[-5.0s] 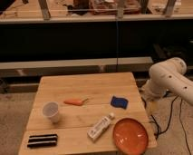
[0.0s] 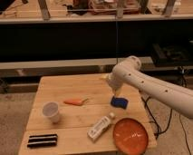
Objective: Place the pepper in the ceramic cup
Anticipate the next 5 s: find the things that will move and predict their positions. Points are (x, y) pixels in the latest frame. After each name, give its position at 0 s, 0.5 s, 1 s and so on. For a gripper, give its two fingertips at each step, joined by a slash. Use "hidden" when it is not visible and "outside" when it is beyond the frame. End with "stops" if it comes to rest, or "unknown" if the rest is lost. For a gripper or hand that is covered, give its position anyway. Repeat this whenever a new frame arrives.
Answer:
robot's right gripper: (115, 95)/(101, 79) (110, 95)/(95, 81) (105, 96)/(90, 82) (101, 97)/(85, 83) (98, 97)/(82, 85) (97, 96)/(81, 85) (96, 97)/(80, 85) (95, 97)/(78, 86) (93, 97)/(77, 86) (92, 97)/(75, 87) (91, 97)/(74, 88)

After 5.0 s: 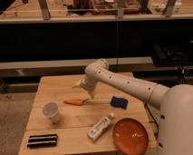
robot's right gripper: (91, 97)/(74, 88) (88, 97)/(71, 89) (87, 97)/(69, 91) (86, 97)/(68, 92) (86, 97)/(68, 92) (86, 97)/(67, 94) (85, 97)/(67, 95) (85, 98)/(67, 96) (84, 98)/(66, 95) (84, 101)/(66, 93) (84, 104)/(68, 93)

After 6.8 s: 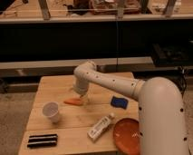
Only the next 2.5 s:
robot's right gripper: (83, 104)/(69, 91) (83, 106)/(70, 94) (80, 106)/(70, 97) (74, 103)/(72, 101) (74, 103)/(73, 102) (78, 106)/(69, 99)

